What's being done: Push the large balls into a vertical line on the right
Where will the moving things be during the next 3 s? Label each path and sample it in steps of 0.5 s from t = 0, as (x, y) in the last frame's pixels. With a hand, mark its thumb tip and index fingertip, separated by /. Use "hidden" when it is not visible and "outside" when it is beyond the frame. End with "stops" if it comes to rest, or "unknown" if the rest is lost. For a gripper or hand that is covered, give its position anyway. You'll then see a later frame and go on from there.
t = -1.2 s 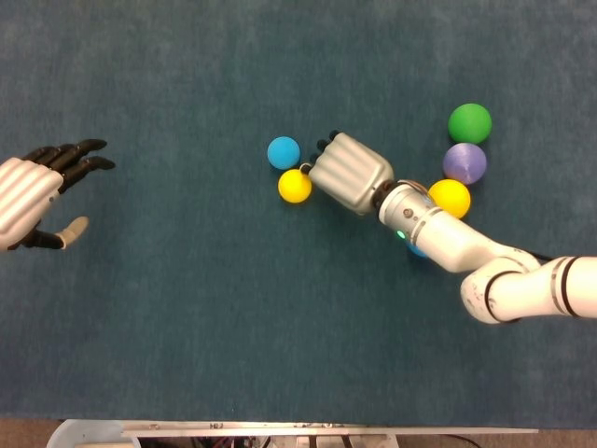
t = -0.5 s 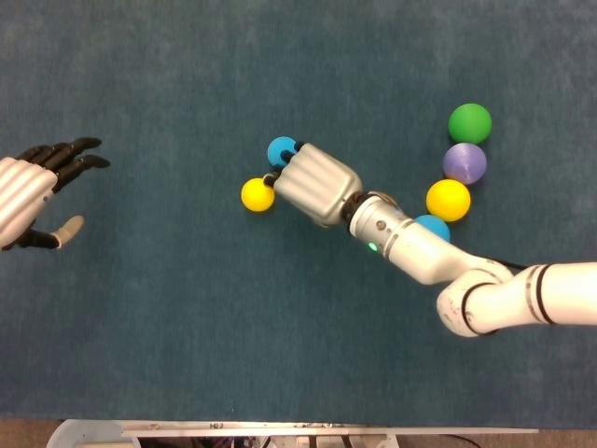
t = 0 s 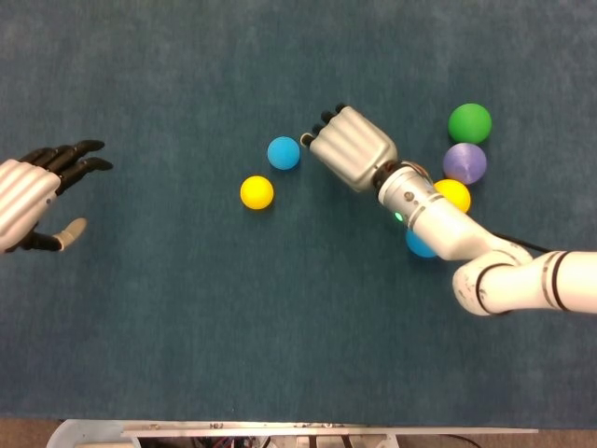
small blue ball: (284, 153) (272, 158) (253, 165) (242, 169) stops
left robot hand: (83, 221)/(112, 166) (72, 222)/(98, 166) (65, 223)/(92, 166) (57, 220)/(82, 161) (32, 209)/(48, 148) outside outside
right robot hand: (340, 172)/(305, 140) (317, 178)/(285, 147) (300, 188)/(267, 158) (305, 183)/(270, 152) (379, 159)/(346, 113) (520, 147)/(501, 81) outside

